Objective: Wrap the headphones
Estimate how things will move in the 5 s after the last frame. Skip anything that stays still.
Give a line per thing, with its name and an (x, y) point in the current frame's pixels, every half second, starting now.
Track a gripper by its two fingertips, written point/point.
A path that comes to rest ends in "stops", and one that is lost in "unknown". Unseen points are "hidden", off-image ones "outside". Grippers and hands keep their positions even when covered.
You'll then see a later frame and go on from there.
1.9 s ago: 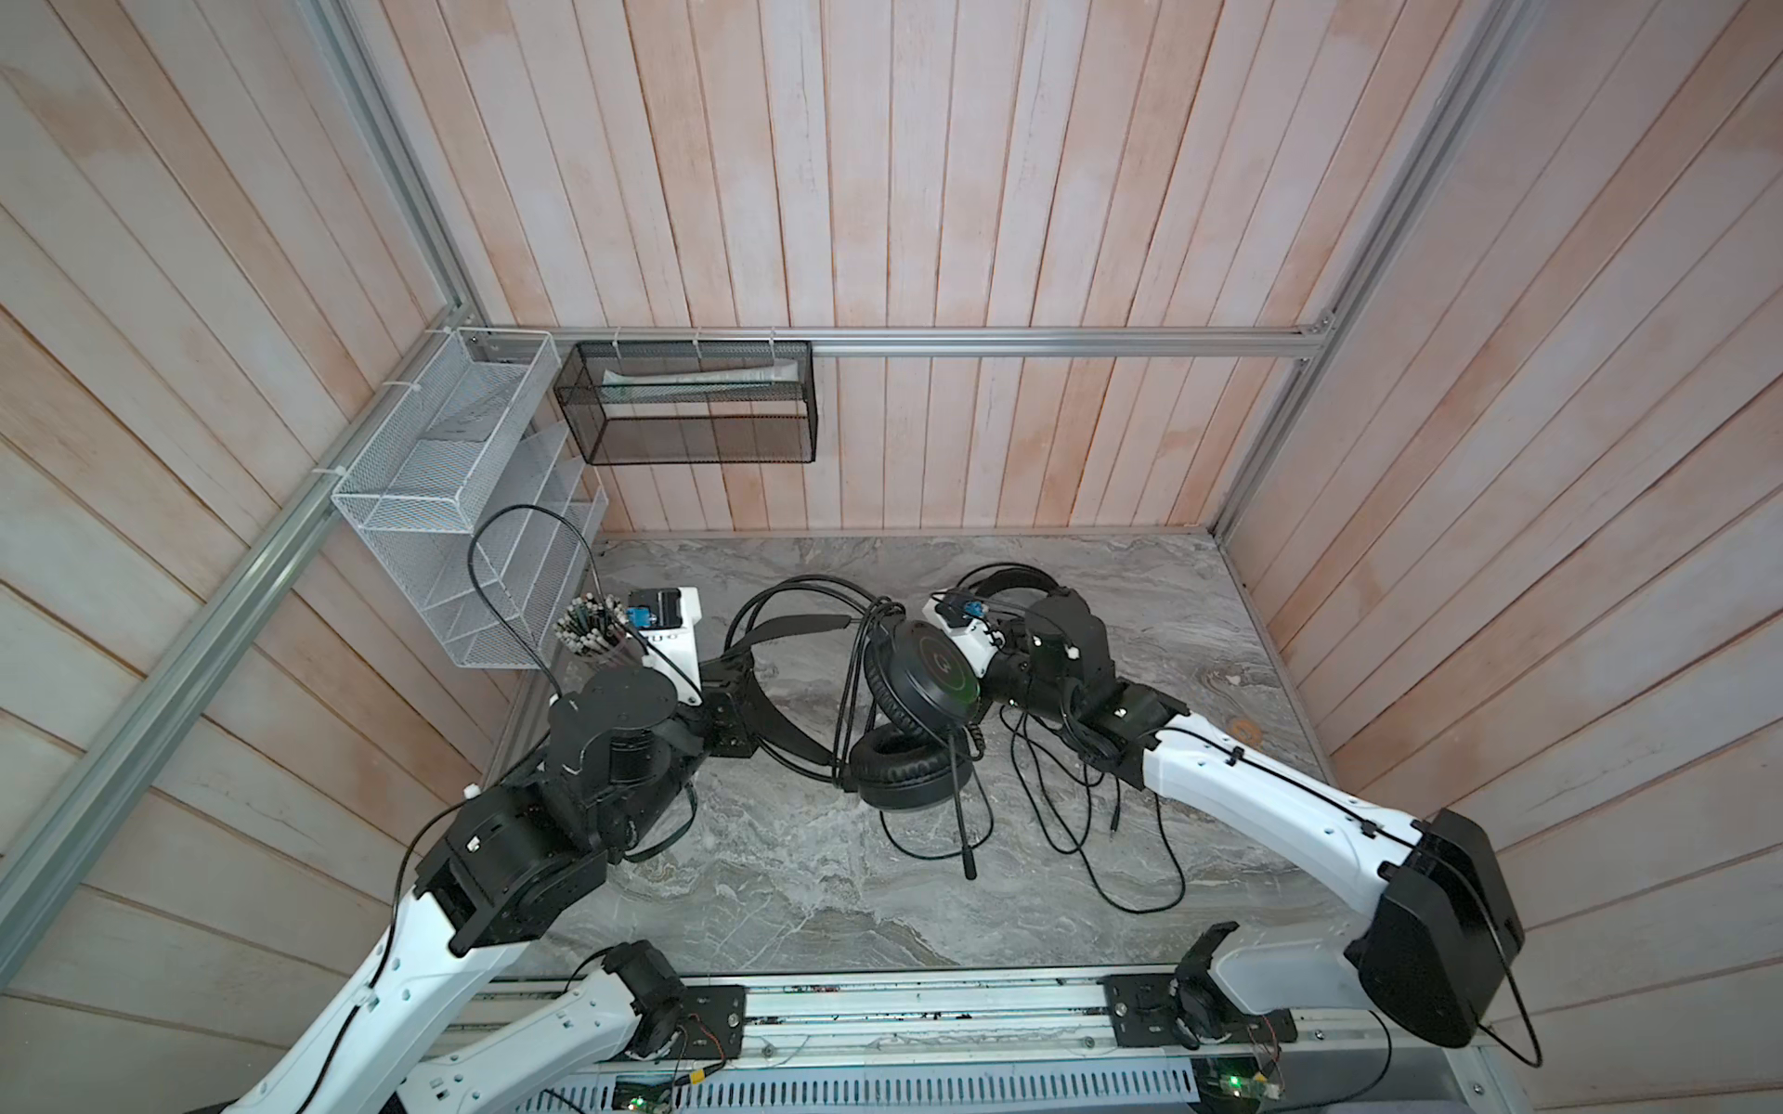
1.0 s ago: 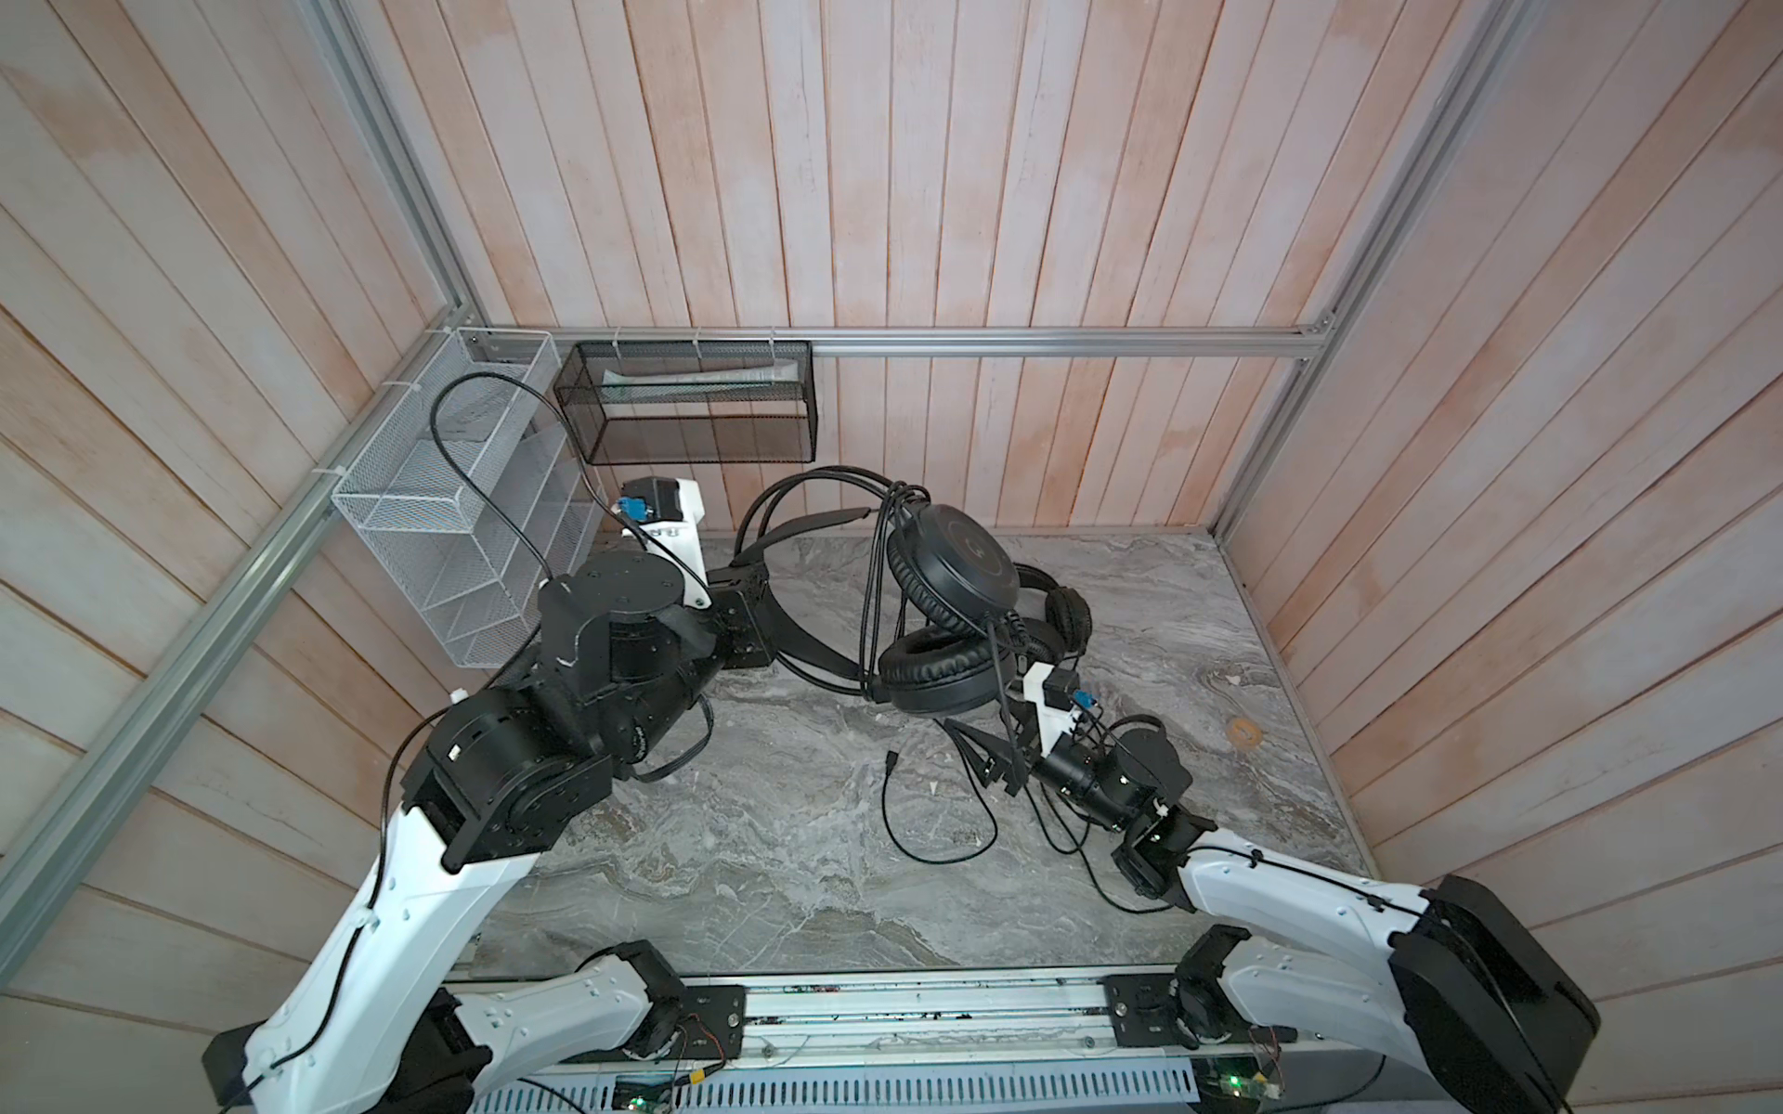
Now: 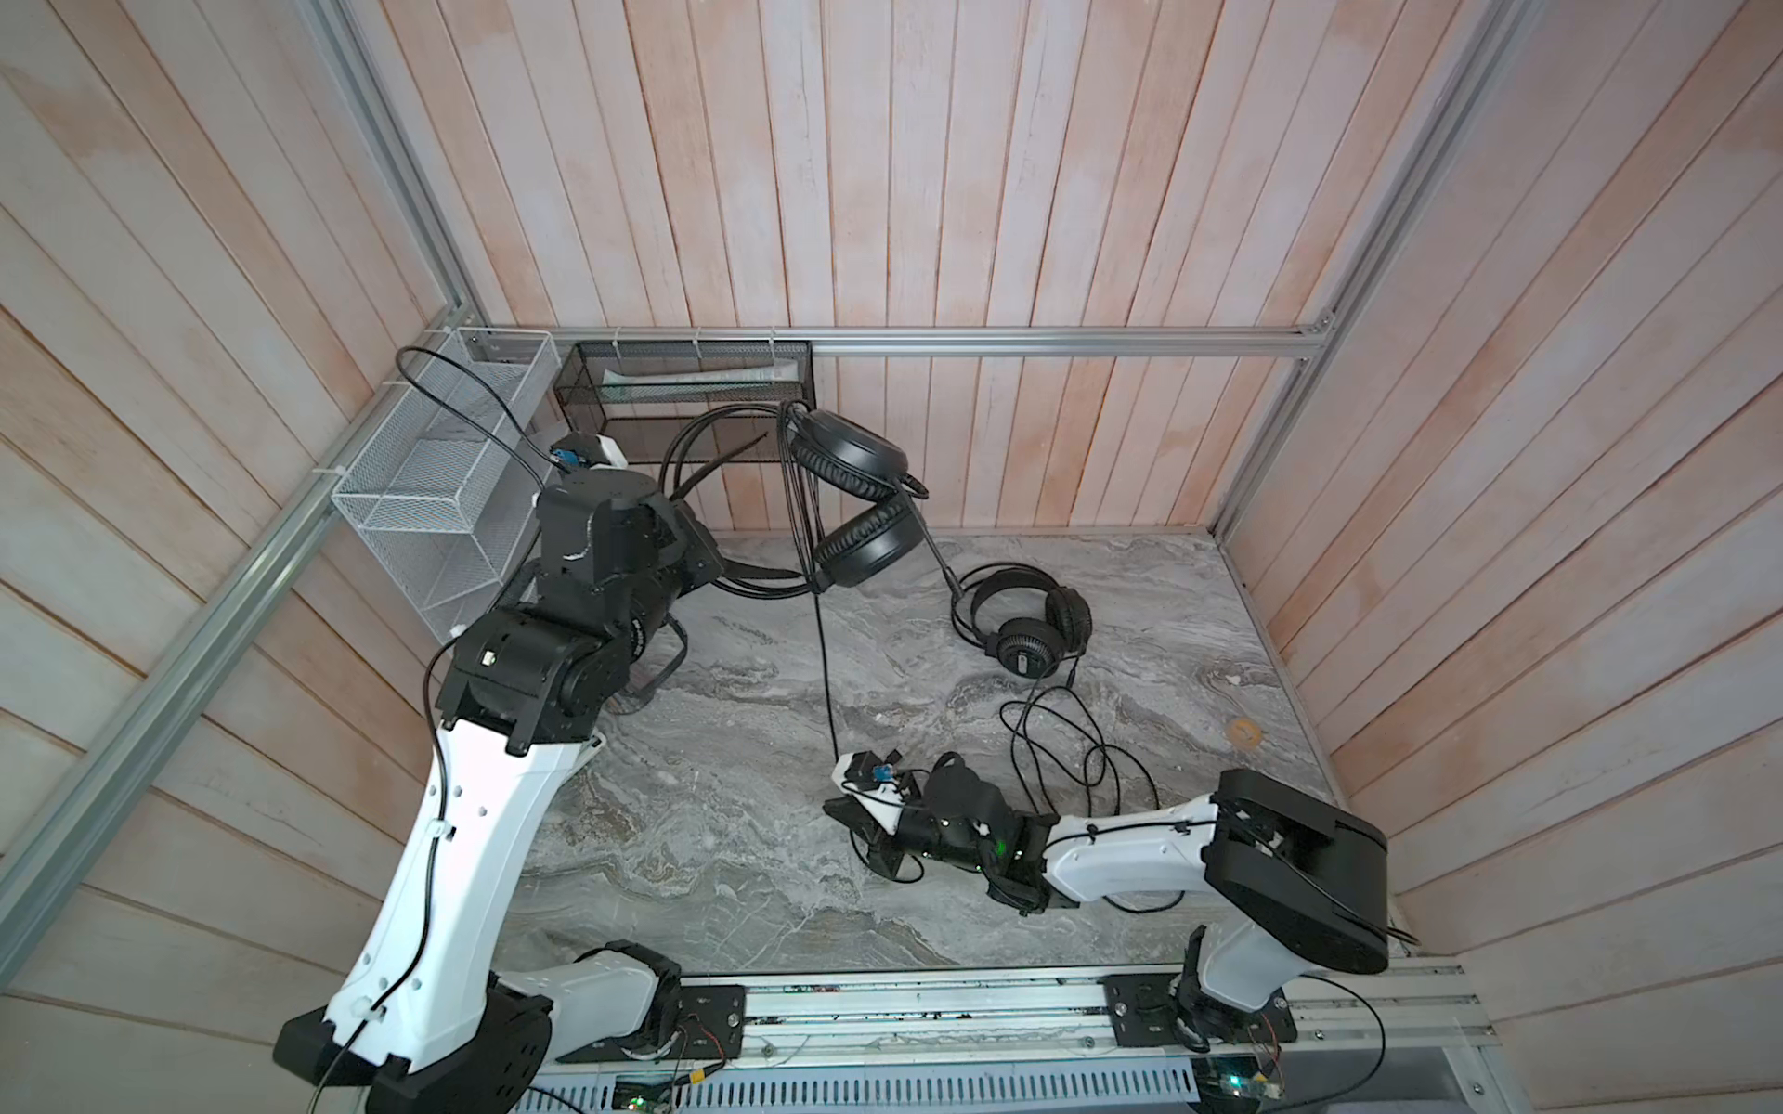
black headset with green logo: (802, 501) (787, 538) (816, 643) (833, 692) (846, 724) (852, 737) (856, 722) (864, 686) (877, 633) (888, 599) (879, 595)
left gripper: (710, 538)/(705, 554) (708, 561)/(702, 578) (747, 649)/(741, 666) (762, 706)/(756, 722) (772, 744)/(766, 760) (780, 751)/(774, 768) (764, 731)/(759, 747) (756, 690)/(751, 707) (755, 637)/(749, 653) (759, 602)/(754, 619) (756, 599)/(751, 615)
right gripper: (825, 802)/(827, 813) (840, 867)/(843, 884) (900, 827)/(905, 844) (923, 755)/(930, 770) (934, 696)/(945, 707) (933, 647)/(944, 658) (918, 634)/(925, 645) (931, 661)/(935, 673) (935, 702)/(938, 716) (890, 729)/(893, 740) (837, 738)/(840, 748)

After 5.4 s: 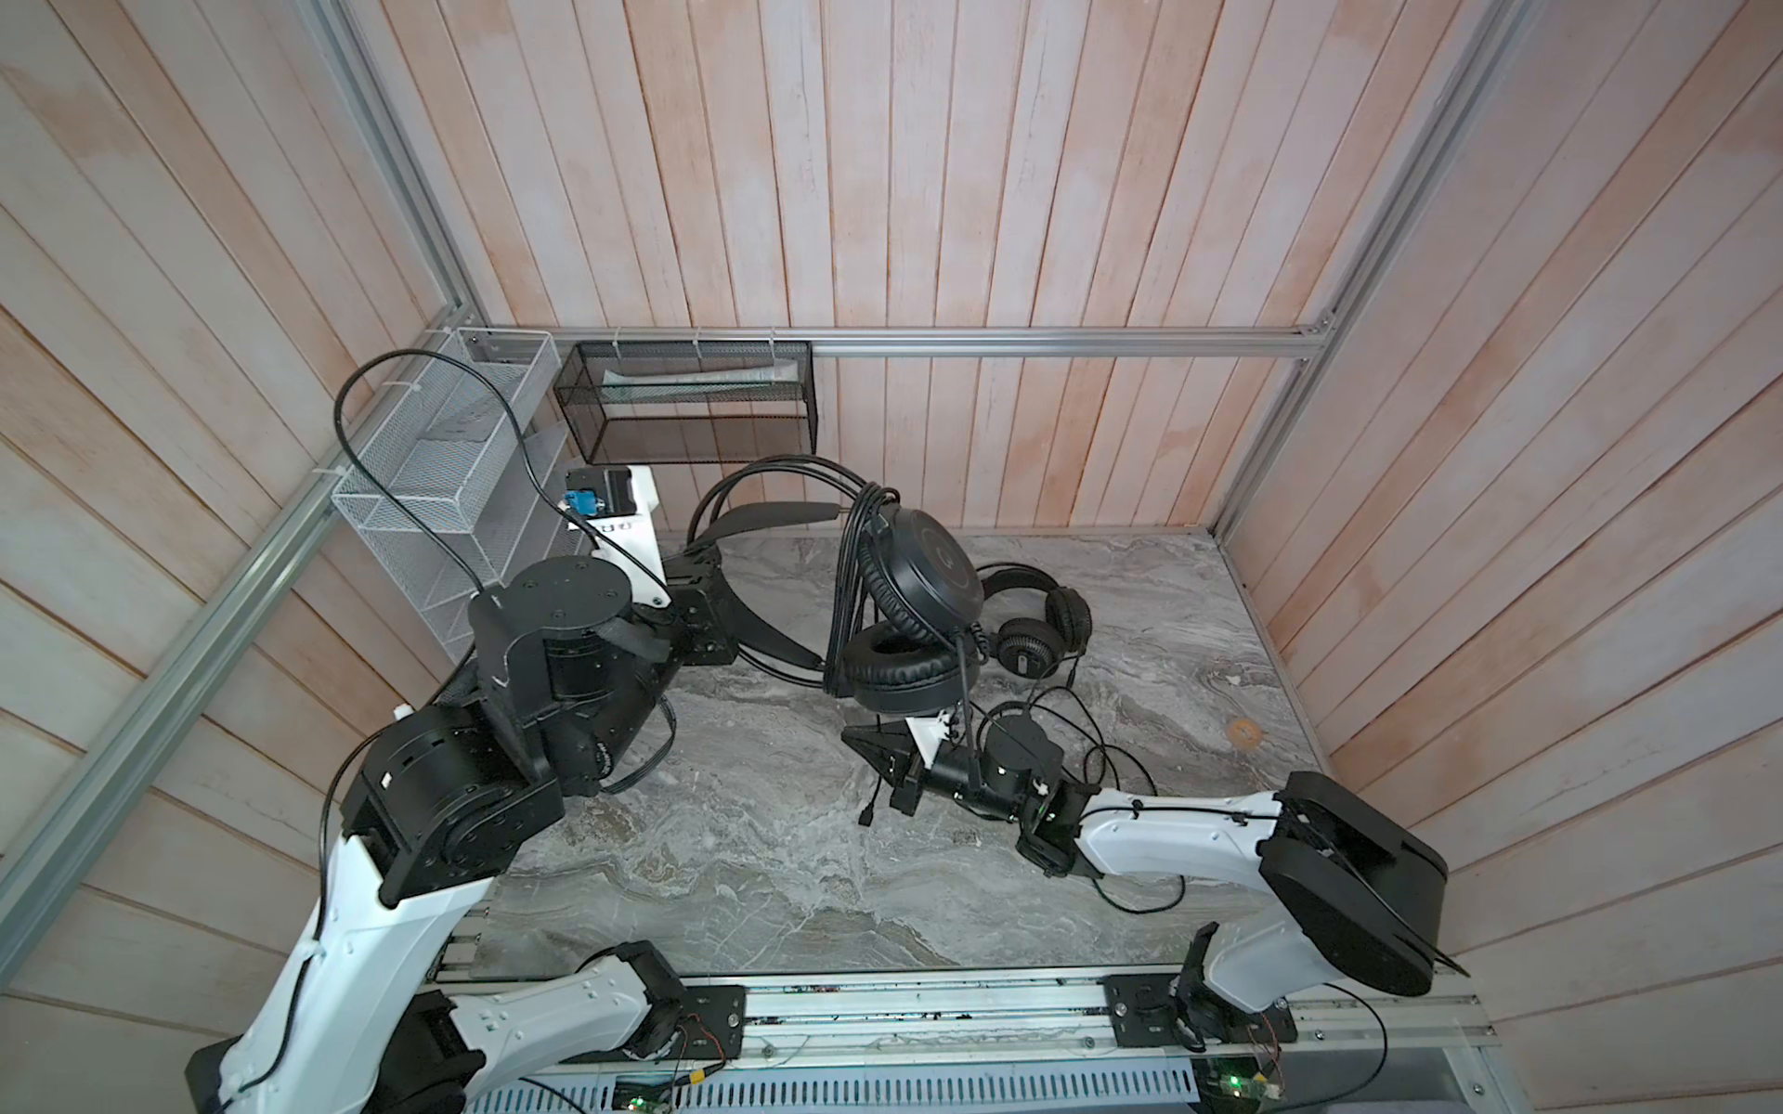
black headset with green logo: (850, 588) (816, 567) (808, 560) (802, 555) (799, 568) (816, 631) (833, 695) (843, 730) (846, 740) (845, 754) (846, 760)
left gripper: (733, 599)/(727, 615) (712, 588)/(706, 605) (709, 582)/(703, 599) (707, 577)/(701, 594) (706, 587)/(700, 603) (734, 642)/(728, 659) (762, 698)/(756, 715) (779, 732)/(773, 748) (784, 741)/(779, 758) stops
right gripper: (841, 732)/(844, 744) (807, 766)/(810, 778) (802, 774)/(805, 786) (798, 782)/(802, 793) (794, 799)/(800, 811) (819, 820)/(827, 832) (844, 840)/(854, 853) (866, 833)/(877, 846) (876, 805)/(887, 817) (878, 780)/(889, 791) (887, 755)/(898, 766)

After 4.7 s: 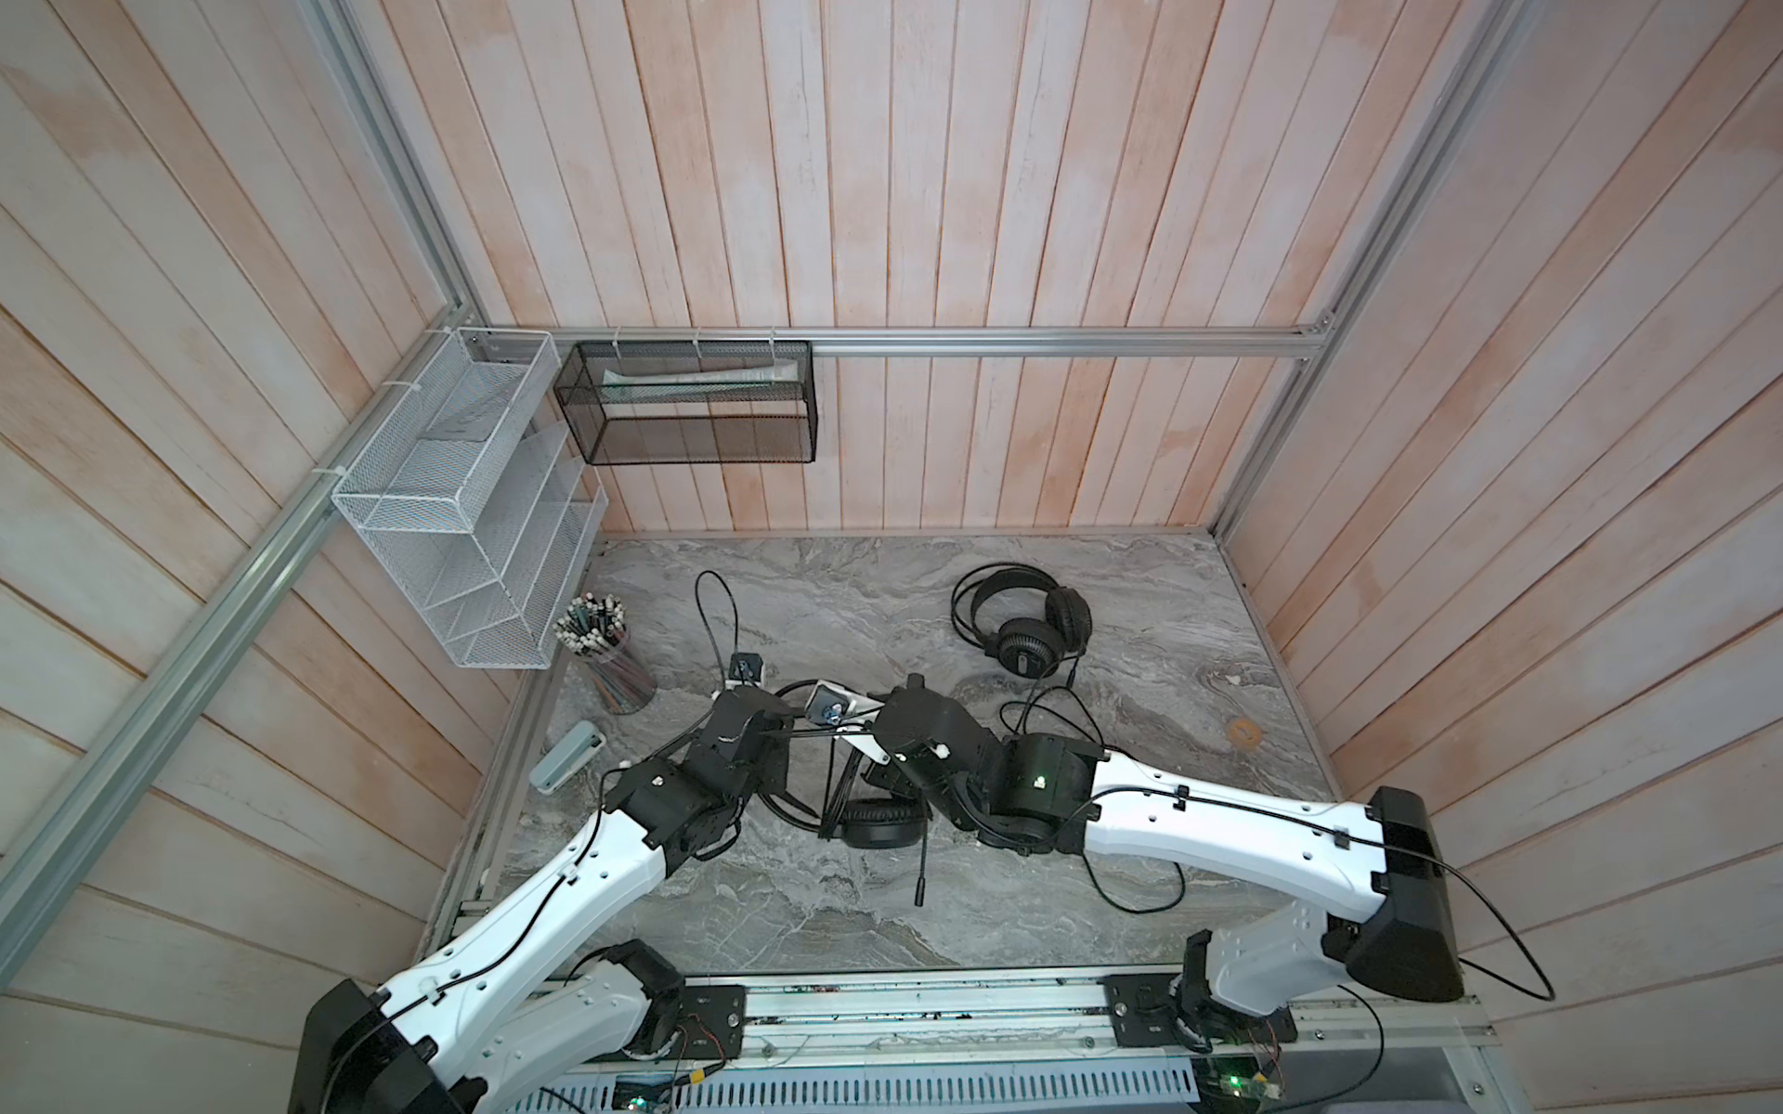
black headset with green logo: (844, 763) (847, 758) (850, 763) (855, 769) (850, 744) (841, 723) (852, 690) (864, 667) (861, 670) (852, 662) (849, 655)
left gripper: (786, 758)/(780, 774) (786, 752)/(780, 769) (783, 760)/(777, 777) (780, 763)/(775, 780) (769, 741)/(763, 758) (767, 722)/(761, 739) (787, 681)/(781, 697) (811, 640)/(804, 656) (819, 624)/(808, 638) (809, 613)/(798, 627) (814, 600)/(803, 616)
right gripper: (878, 769)/(889, 780) (894, 744)/(905, 755) (903, 713)/(914, 724) (905, 707)/(917, 719) (919, 691)/(936, 721) (1005, 655)/(1011, 696) (1039, 666)/(1042, 714) (1049, 686)/(1049, 734) (1042, 692)/(1043, 742) (1031, 700)/(1034, 750) (1020, 703)/(1023, 755)

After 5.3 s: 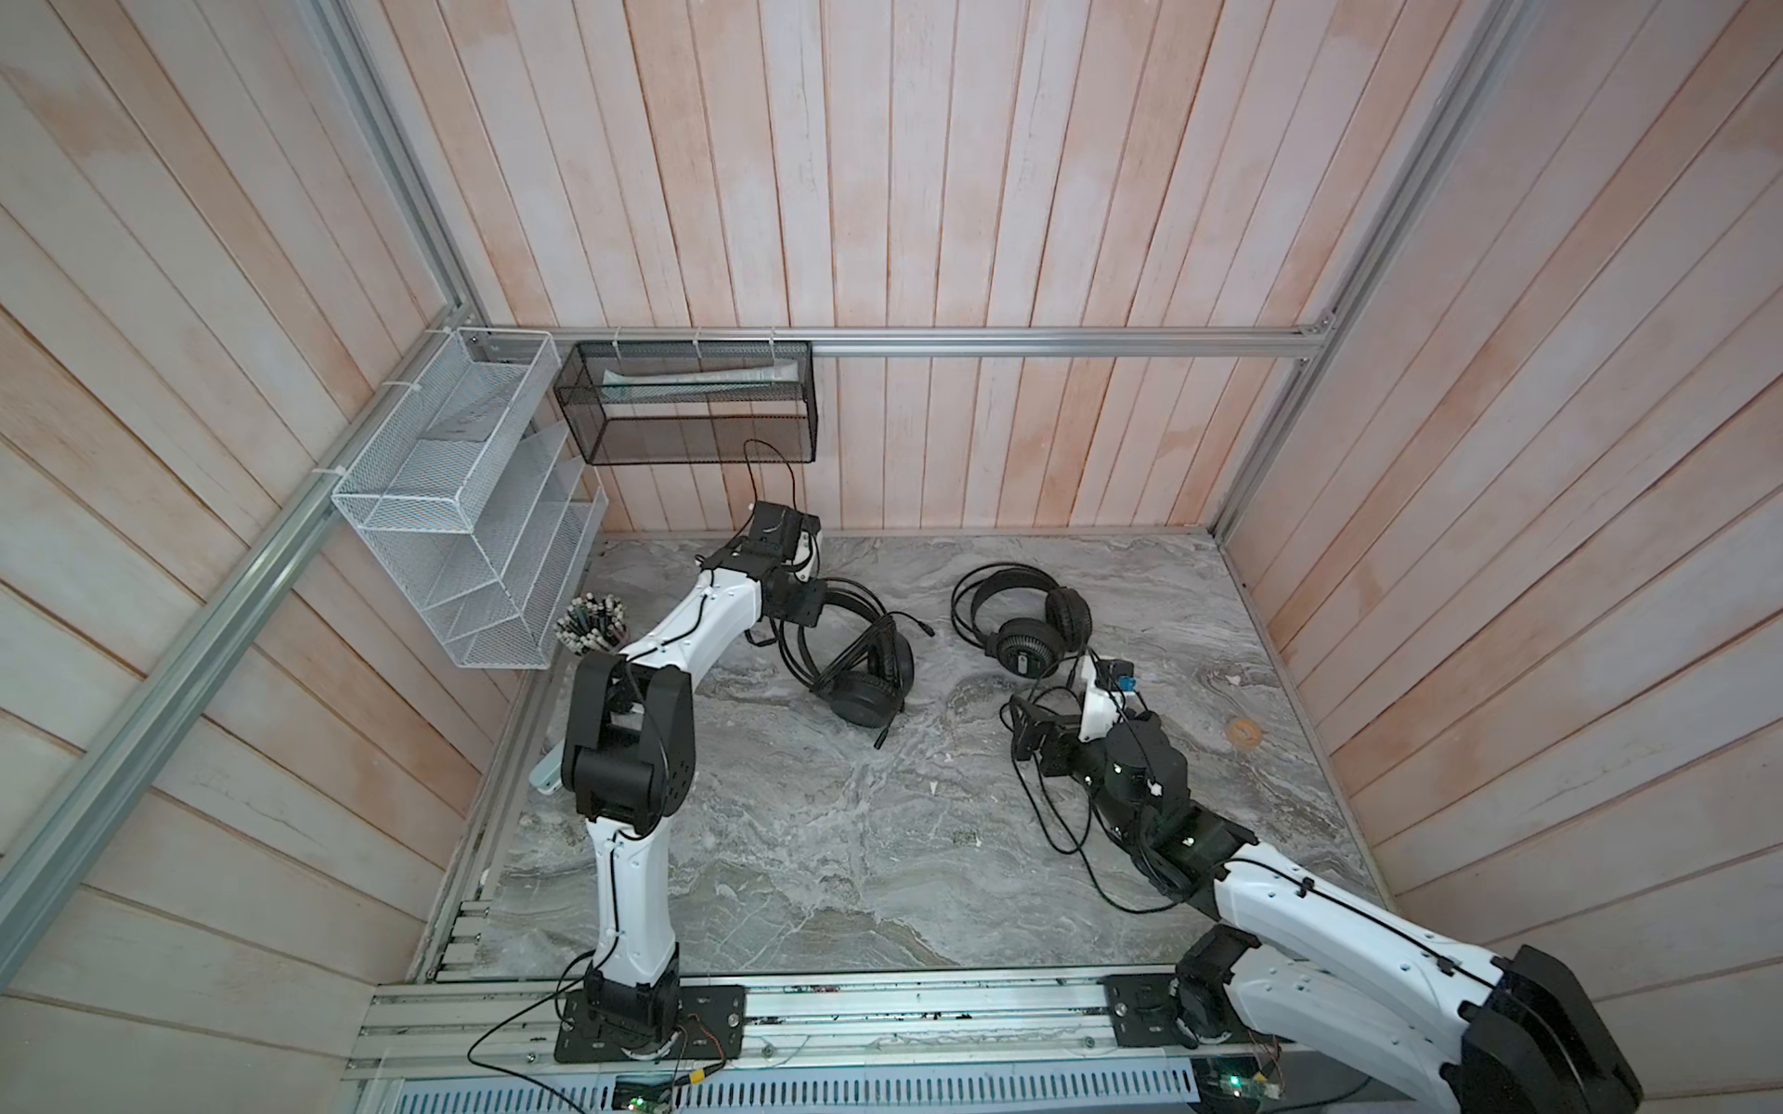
left gripper: (816, 593)/(805, 610) (819, 564)/(807, 607) (775, 590)/(783, 643) (746, 699)/(763, 746) (770, 681)/(786, 726) (815, 607)/(830, 653) (857, 552)/(867, 597) (901, 536)/(906, 577) (952, 545)/(952, 587) (984, 585)/(975, 627) (983, 598)/(972, 636)
right gripper: (1014, 705)/(1017, 758) (1004, 703)/(1008, 758) (1027, 690)/(1025, 741) (1090, 691)/(1078, 739) (1139, 709)/(1126, 766) (1141, 715)/(1131, 775) (1136, 713)/(1128, 778) (1144, 710)/(1135, 780) (1150, 710)/(1139, 780) stops

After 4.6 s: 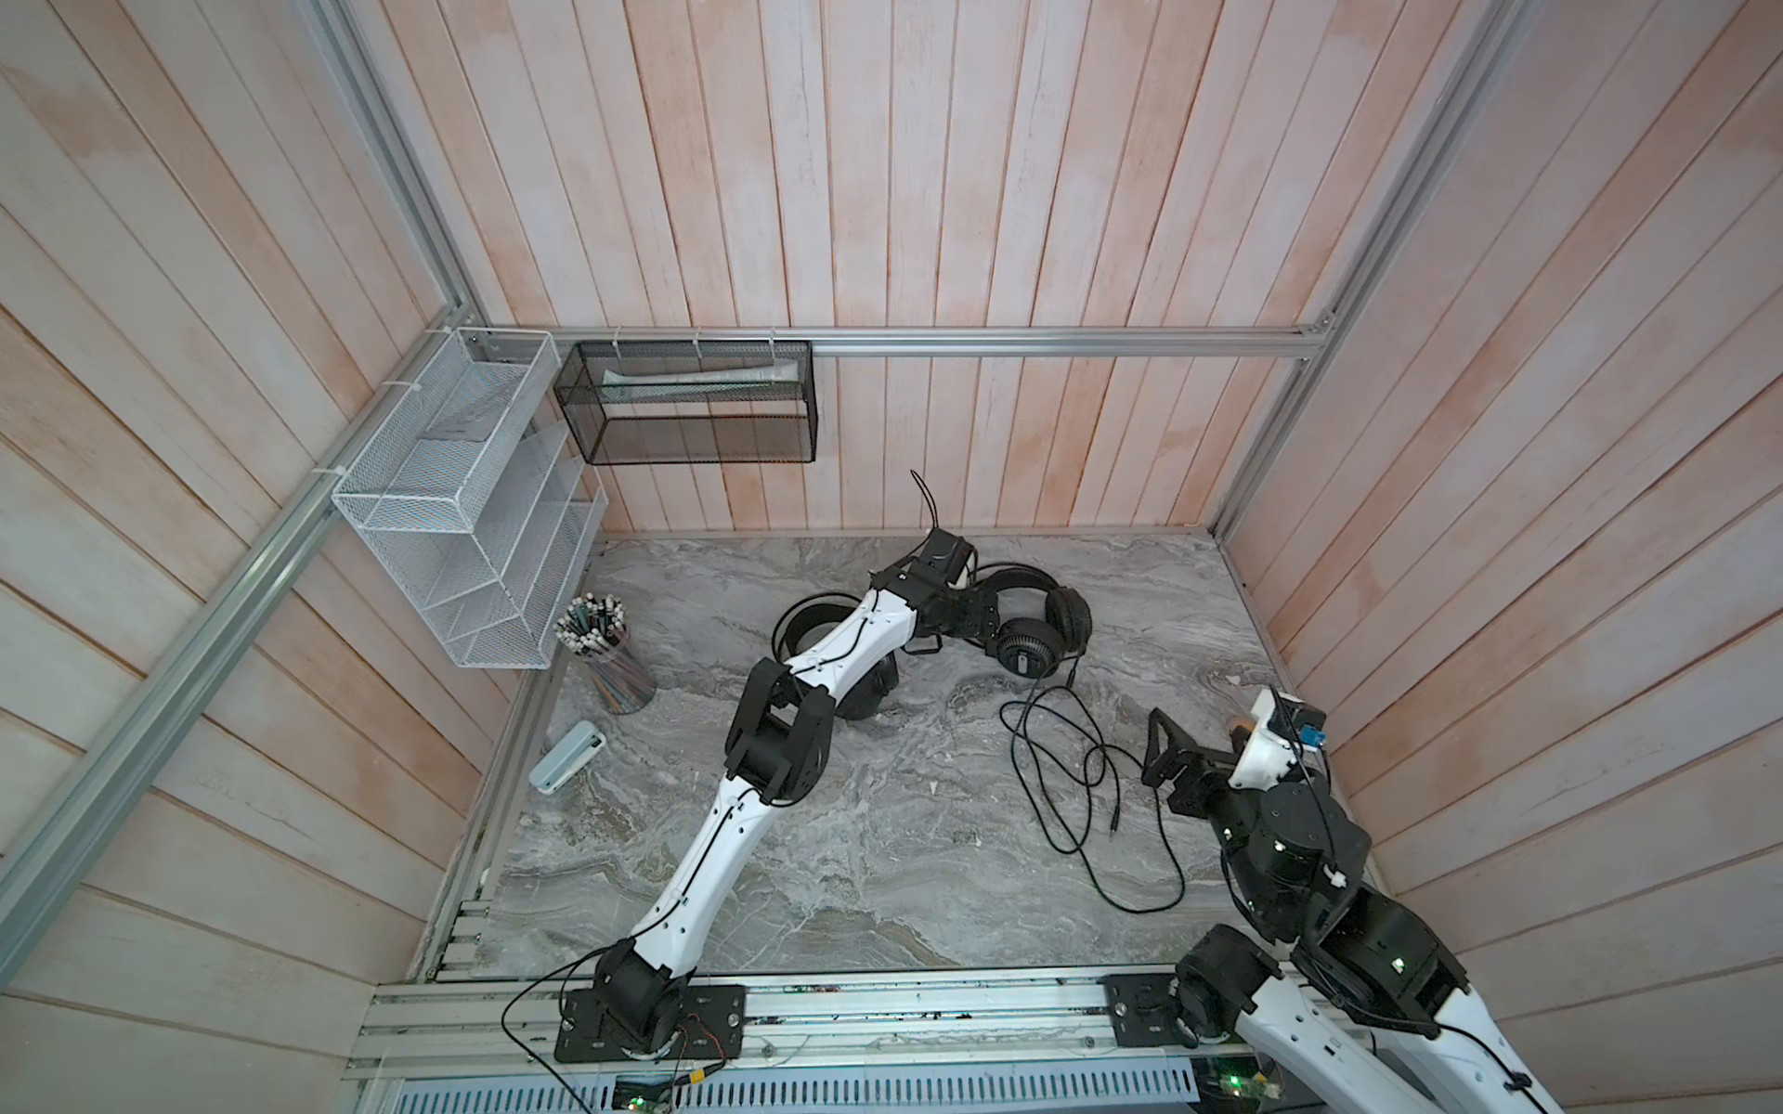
black wired headset: (1022, 618) (1022, 618) (1020, 620) (1020, 634) (1015, 640) (1023, 685) (981, 785) (949, 861) (939, 884) stops
left gripper: (992, 596)/(981, 638) (980, 598)/(969, 635) (976, 605)/(967, 628) (975, 605)/(967, 622) (975, 600)/(967, 617) (971, 659)/(962, 676) (918, 790)/(912, 807) (876, 883)/(873, 900) (871, 913)/(868, 929) (877, 905)/(869, 923) (885, 882)/(869, 902)
right gripper: (1156, 710)/(1148, 783) (1158, 712)/(1150, 783) (1159, 713)/(1151, 783) (1159, 713)/(1151, 783) (1155, 711)/(1146, 783) (1151, 710)/(1143, 783) (1144, 715)/(1138, 787) (1131, 720)/(1130, 793) (1126, 723)/(1128, 797) stops

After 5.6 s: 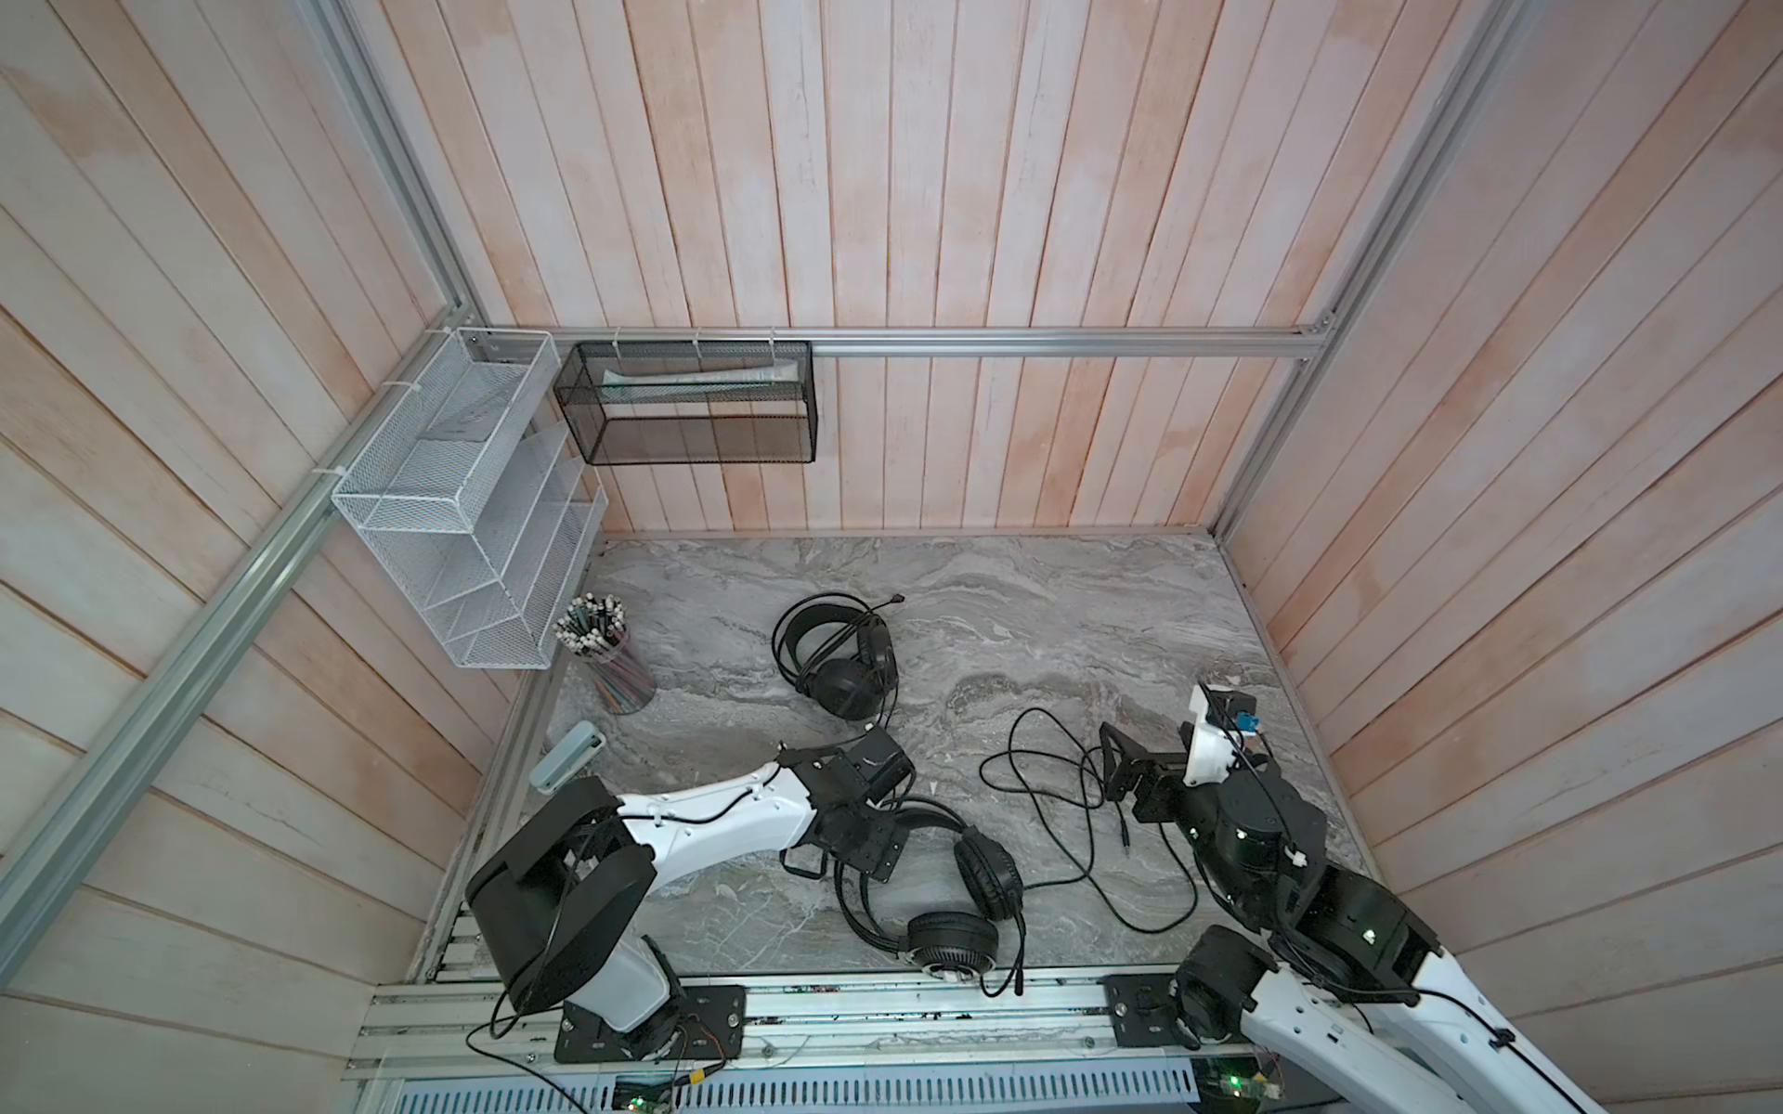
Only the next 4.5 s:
black wired headset: (933, 888) (938, 885) (958, 849) (962, 750) (926, 655) (902, 601) (894, 585) (893, 580) (892, 576) (883, 515)
left gripper: (894, 855)/(869, 877) (887, 837)/(857, 846) (879, 817)/(864, 827) (867, 737)/(859, 754) (831, 665)/(823, 682) (803, 621)/(795, 638) (792, 608)/(784, 624) (788, 604)/(781, 621) (784, 600)/(778, 617) (775, 563)/(769, 579)
right gripper: (1106, 727)/(1109, 799) (1084, 734)/(1088, 802) (1080, 730)/(1089, 797) (1112, 700)/(1115, 767) (1168, 703)/(1131, 728) (1135, 725)/(1086, 738) (1083, 729)/(1044, 744) (1050, 714)/(1023, 731) (1016, 699)/(1003, 718) (1017, 613)/(1008, 621)

